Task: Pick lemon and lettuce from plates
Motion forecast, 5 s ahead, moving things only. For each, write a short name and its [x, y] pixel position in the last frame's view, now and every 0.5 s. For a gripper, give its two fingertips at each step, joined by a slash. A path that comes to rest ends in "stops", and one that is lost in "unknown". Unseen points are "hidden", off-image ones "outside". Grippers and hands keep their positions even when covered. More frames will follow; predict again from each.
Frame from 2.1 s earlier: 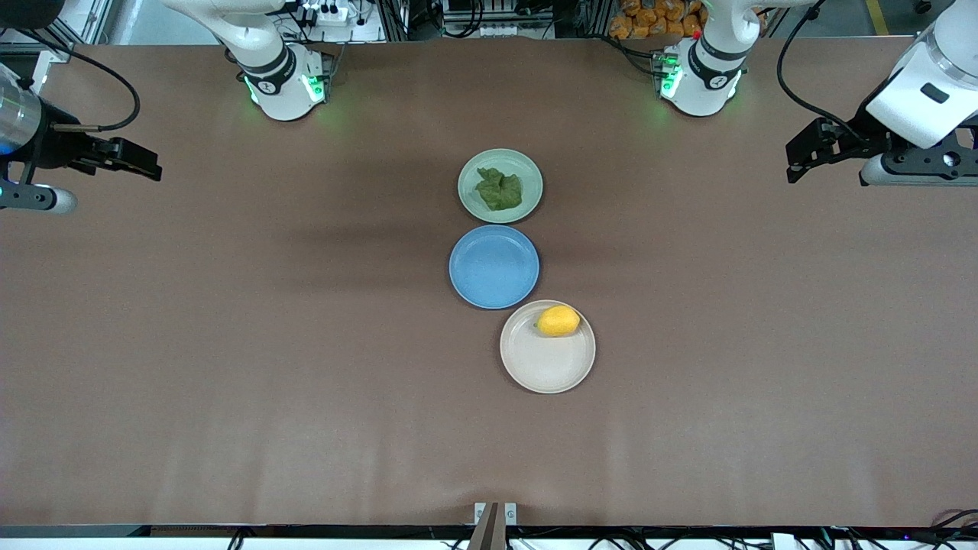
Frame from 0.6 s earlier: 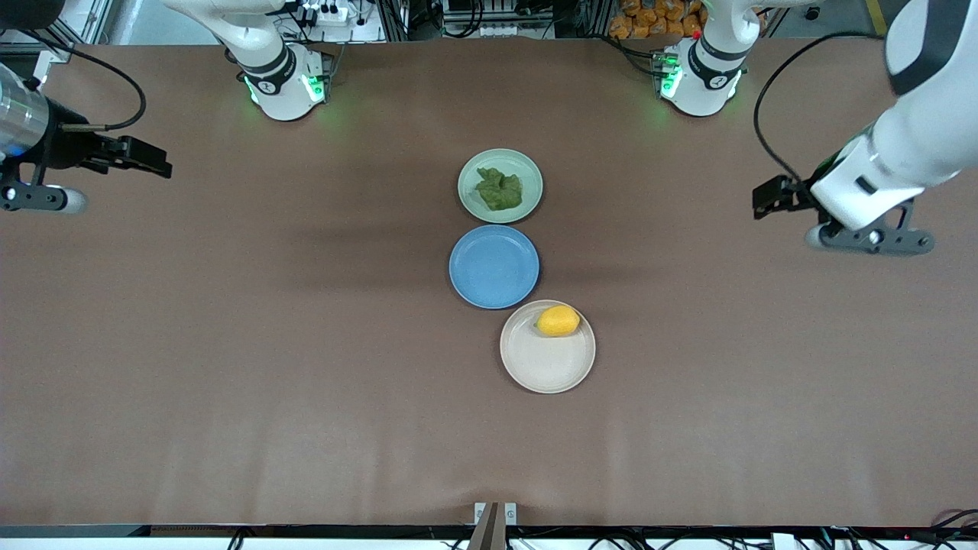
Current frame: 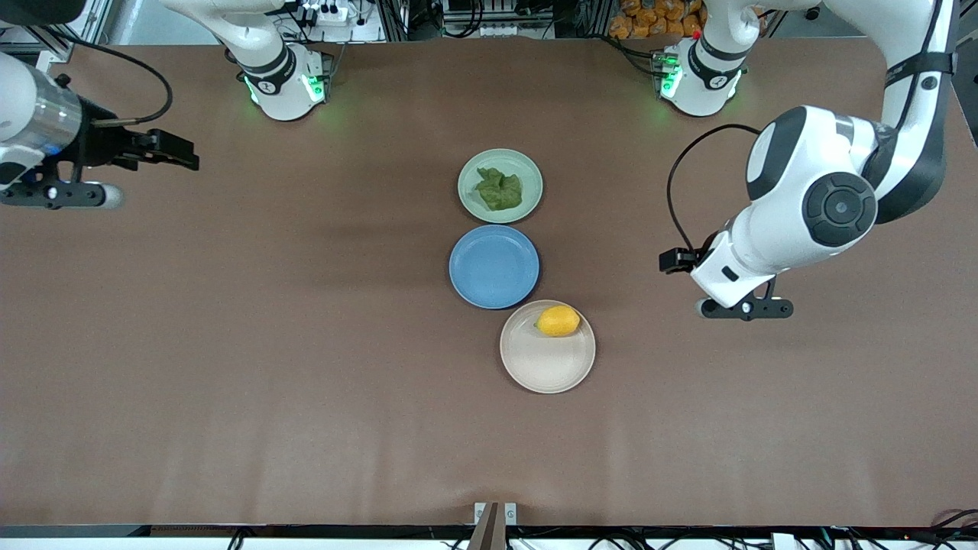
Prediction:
yellow lemon: [558, 321] [558, 321] [558, 321] [558, 321] [558, 321] [558, 321] [557, 321] [556, 321] [558, 326] [571, 330] [593, 323]
robot's left gripper: [670, 269]/[721, 268] [633, 304]/[679, 297] [579, 324]/[620, 310] [562, 337]/[597, 314] [559, 338]/[581, 303] [555, 333]/[570, 296] [552, 337]/[566, 300] [552, 334]/[563, 306] [555, 341]/[565, 313] [567, 347]/[578, 318] [588, 341]/[603, 313]
robot's right gripper: [140, 165]/[196, 164] [223, 160]/[279, 153] [314, 173]/[368, 171] [383, 189]/[432, 192] [430, 206]/[474, 212] [453, 195]/[492, 204] [471, 180]/[507, 192] [483, 179]/[518, 191] [482, 182]/[515, 195] [485, 187]/[512, 197] [498, 195]/[500, 195]

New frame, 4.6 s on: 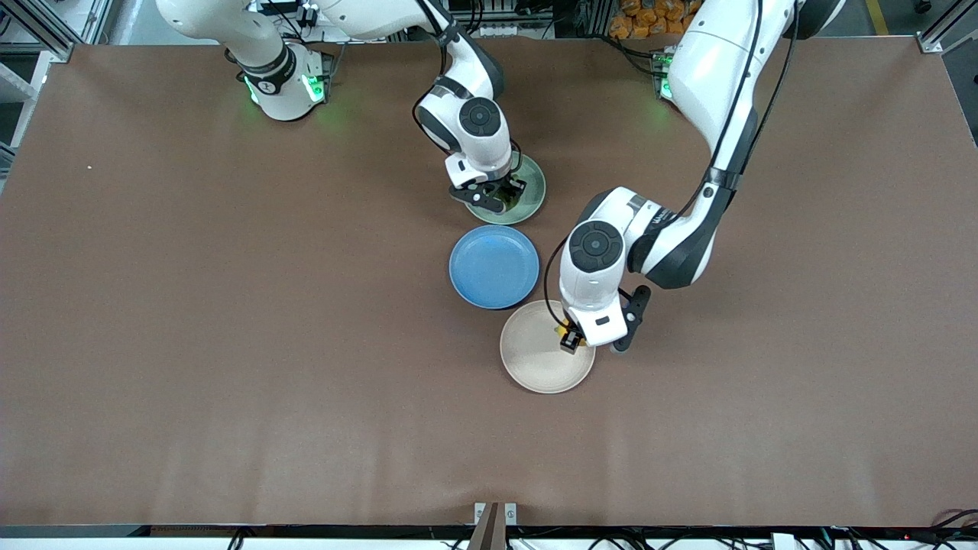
yellow lemon: [575, 330] [599, 321] [623, 311] [651, 310] [680, 313] [707, 317] [717, 320] [724, 322] [720, 321] [710, 319] [706, 319]
green lettuce leaf: [501, 189] [487, 187] [473, 185] [439, 177] [390, 173] [323, 190] [261, 222] [245, 252] [254, 267] [265, 273] [274, 272]
robot's left gripper: [573, 344]/[586, 316] [593, 338]/[608, 310] [620, 323]/[639, 297] [644, 324]/[665, 299] [675, 326]/[701, 306] [696, 325]/[726, 312] [708, 326]/[738, 316] [707, 320]/[738, 316] [706, 317]/[737, 315] [688, 315]/[729, 315] [685, 317]/[726, 316]
robot's right gripper: [489, 189]/[510, 197] [497, 194]/[498, 195] [472, 185]/[473, 186] [427, 179]/[428, 180] [389, 185]/[390, 185] [316, 200]/[317, 200] [261, 232]/[262, 232] [242, 258]/[243, 258] [247, 275]/[248, 275] [261, 278]/[263, 278] [253, 275]/[272, 279]

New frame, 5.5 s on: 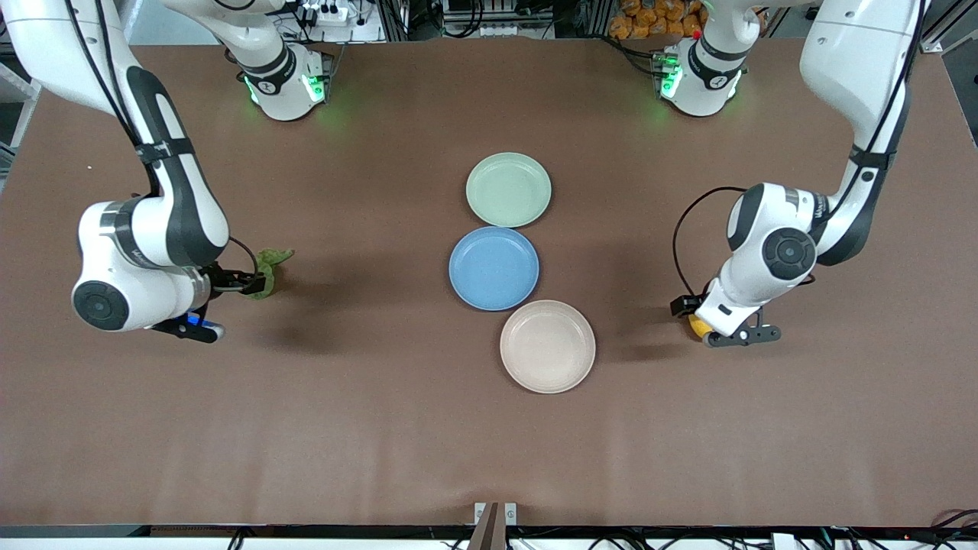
robot's left gripper: [681, 314]/[723, 309] [696, 291]/[737, 284] [687, 266]/[729, 259] [673, 251]/[714, 244] [680, 268]/[724, 260] [693, 263]/[741, 255] [711, 252]/[763, 244] [743, 241]/[799, 231] [753, 242]/[809, 230] [743, 238]/[799, 228] [769, 222]/[829, 215]
robot's right gripper: [217, 266]/[260, 276] [188, 255]/[235, 266] [162, 239]/[215, 247] [133, 197]/[192, 199] [140, 168]/[202, 167] [134, 151]/[198, 149] [137, 133]/[200, 132] [137, 129]/[199, 127] [137, 147]/[199, 144] [118, 149]/[181, 148] [102, 171]/[164, 173]

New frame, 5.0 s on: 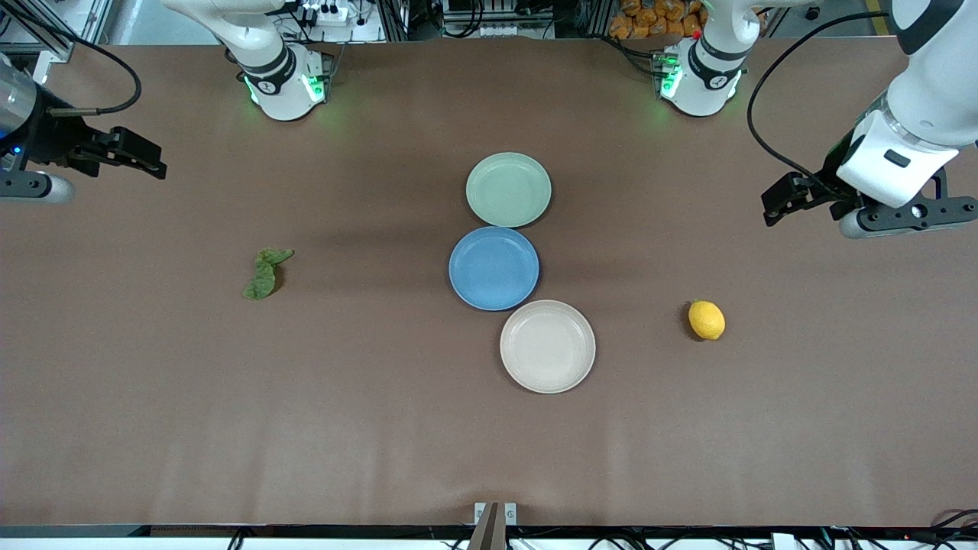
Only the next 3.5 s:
robot's left gripper: [769, 222]/[829, 215] [780, 203]/[845, 205] [789, 199]/[857, 203] [788, 197]/[856, 201] [789, 197]/[857, 201] [790, 197]/[857, 201] [793, 195]/[860, 197] [790, 188]/[857, 189]

